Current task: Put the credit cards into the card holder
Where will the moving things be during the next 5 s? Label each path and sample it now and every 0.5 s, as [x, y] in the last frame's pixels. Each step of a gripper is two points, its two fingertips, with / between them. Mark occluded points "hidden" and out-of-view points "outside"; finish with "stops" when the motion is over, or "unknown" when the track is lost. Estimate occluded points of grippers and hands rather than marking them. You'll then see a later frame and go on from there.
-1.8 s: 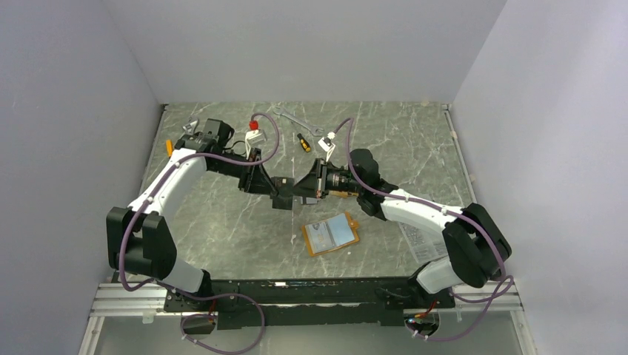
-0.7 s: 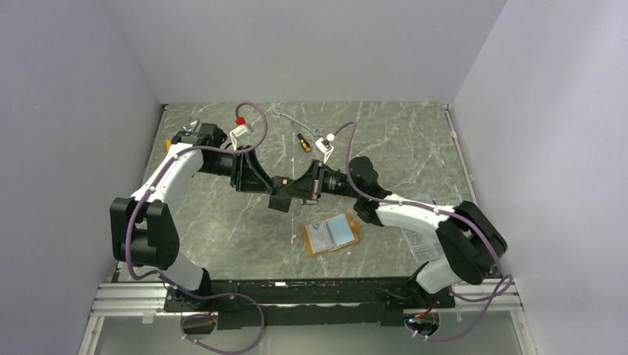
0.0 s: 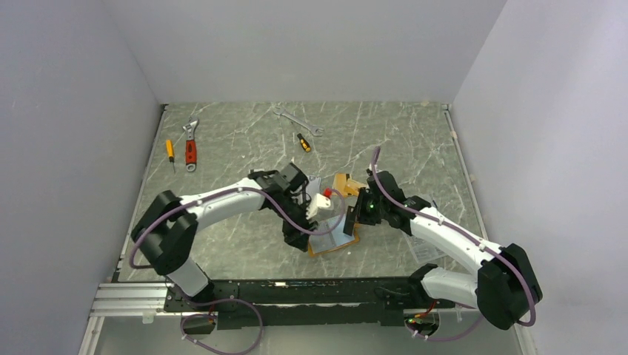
black credit card: [350, 221] hidden hidden [355, 236] [351, 232] [346, 229] [342, 228] [339, 233] stops
orange card holder: [330, 233] [330, 233] [325, 238] [313, 242] stops
robot's left gripper: [307, 237]/[307, 250] [334, 237]/[333, 250] [328, 243]/[326, 255] [312, 246]/[308, 261] [292, 187]/[298, 212] [282, 208]/[292, 230] [277, 215]/[289, 236] [280, 223]/[291, 244] stops
robot's right gripper: [350, 218]/[350, 218] [358, 215]/[358, 215] [359, 222]/[359, 222] [357, 233]/[357, 233] [354, 229]/[354, 229] [352, 226]/[352, 227] [339, 228]/[339, 228] [340, 230]/[340, 230] stops

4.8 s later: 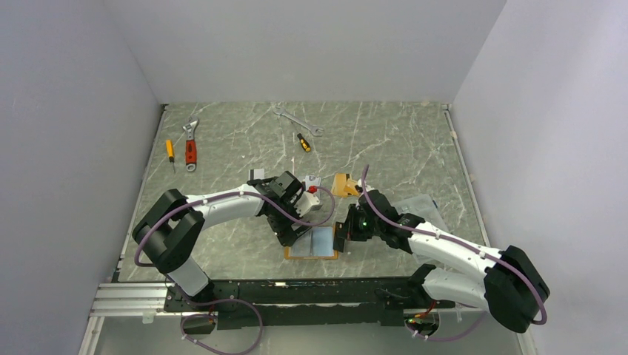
black credit card: [339, 236] [336, 240] [333, 241] [328, 238] [325, 236] [323, 235] [319, 232] stops
robot's left gripper: [280, 223]/[291, 244] [280, 223]/[291, 244] [280, 223]/[291, 244] [279, 222]/[291, 244] [279, 220]/[290, 242] [275, 209]/[286, 232] [284, 214]/[294, 236] [278, 217]/[285, 242] [286, 223]/[287, 248] stops
robot's right gripper: [339, 234]/[339, 234] [337, 236]/[337, 236] [332, 239]/[333, 239] [328, 230]/[328, 230] [323, 235]/[323, 235] [323, 229]/[324, 229] [328, 218]/[329, 218] [316, 230]/[316, 230] stops

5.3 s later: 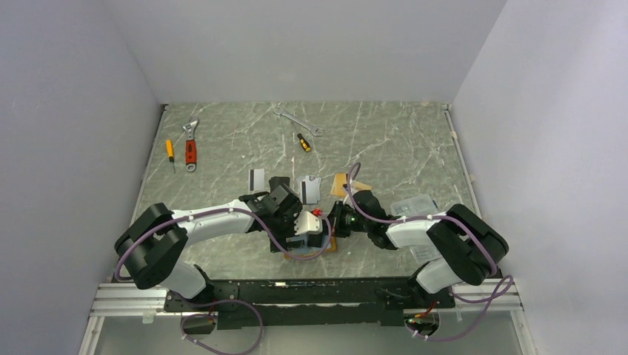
robot's left gripper: [286, 223]/[287, 248] [286, 223]/[287, 247] [285, 222]/[287, 246] [285, 223]/[286, 246] [285, 223]/[286, 246] [285, 224]/[285, 246] [285, 224]/[285, 246] [280, 221]/[282, 242] [283, 215]/[288, 234] [291, 215]/[294, 232] [292, 215]/[295, 232]
robot's right gripper: [315, 230]/[315, 230] [315, 230]/[315, 231] [314, 235]/[314, 235] [313, 237]/[313, 237] [312, 237]/[312, 237] [310, 237]/[310, 237] [305, 235]/[313, 237] [297, 235]/[313, 237] [295, 235]/[311, 237] [300, 234]/[314, 237] [311, 237]/[322, 240]

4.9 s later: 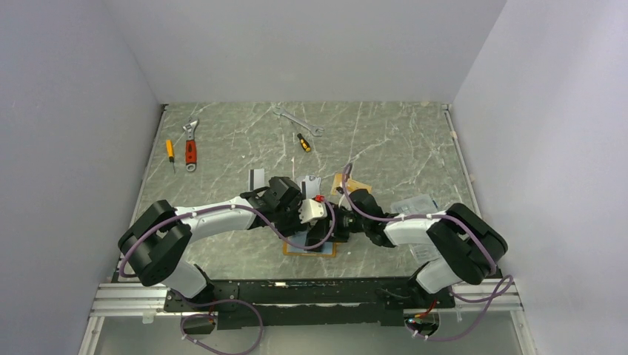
black credit card: [315, 238] [316, 239] [313, 239] [310, 239] [307, 239] [304, 239] [302, 239] stops
robot's left gripper: [292, 215]/[295, 232] [292, 215]/[295, 232] [290, 217]/[293, 234] [272, 211]/[278, 226] [250, 195]/[259, 208] [242, 202]/[252, 214] [243, 207]/[252, 218] [242, 206]/[252, 218] [243, 206]/[252, 218] [256, 211]/[264, 224] [270, 217]/[277, 231]
robot's right gripper: [308, 235]/[320, 238] [317, 242]/[322, 243] [311, 241]/[320, 242] [301, 240]/[319, 240] [290, 242]/[316, 238] [287, 245]/[315, 238] [289, 245]/[313, 239] [292, 242]/[312, 237] [296, 231]/[324, 226] [332, 244]/[360, 245] [318, 233]/[336, 239]

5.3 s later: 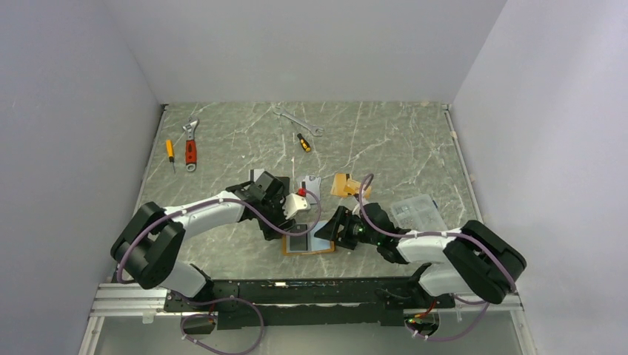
black credit card: [298, 237] [298, 231] [303, 232] [311, 232] [310, 230] [304, 228] hidden hidden hidden hidden hidden
orange card holder: [309, 237] [307, 230] [312, 231] [320, 232] [317, 230] [308, 228] [304, 228] [298, 228] [294, 228] stops
robot's left gripper: [276, 221]/[281, 236] [273, 221]/[279, 236] [258, 209]/[265, 222] [267, 213]/[273, 226] [281, 220]/[285, 236] [283, 218]/[287, 234] [298, 216]/[301, 233] [306, 215]/[309, 231] [300, 220]/[302, 235] [278, 205]/[282, 219] [247, 215]/[253, 228]
robot's right gripper: [315, 234]/[328, 240] [319, 236]/[321, 237] [323, 232]/[326, 232] [330, 233]/[332, 233] [328, 235]/[330, 235] [321, 233]/[323, 233] [318, 233]/[319, 233] [311, 225]/[327, 233] [308, 226]/[319, 233] [313, 230]/[315, 231] [313, 230]/[315, 231]

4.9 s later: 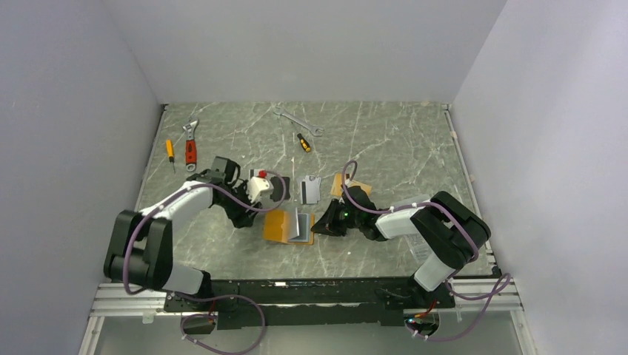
orange card holder: [289, 227] [297, 227] [305, 228] [315, 232] [321, 234] [322, 234] [322, 233] [319, 232] [314, 229] [309, 228] [306, 228]
robot's left gripper: [246, 211]/[252, 224] [269, 214]/[272, 229] [292, 214]/[293, 230] [301, 222]/[302, 237] [309, 220]/[310, 235] [317, 221]/[317, 236] [321, 224]/[321, 239] [313, 222]/[313, 238] [295, 193]/[300, 213] [290, 202]/[296, 217] [295, 209]/[300, 221]
robot's right gripper: [313, 230]/[315, 231] [310, 228]/[317, 232] [307, 227]/[316, 232] [309, 227]/[325, 235] [322, 232]/[338, 241] [340, 232]/[352, 241] [346, 228]/[366, 236] [340, 229]/[364, 230] [338, 223]/[356, 221] [326, 241]/[342, 230] [321, 237]/[335, 225]

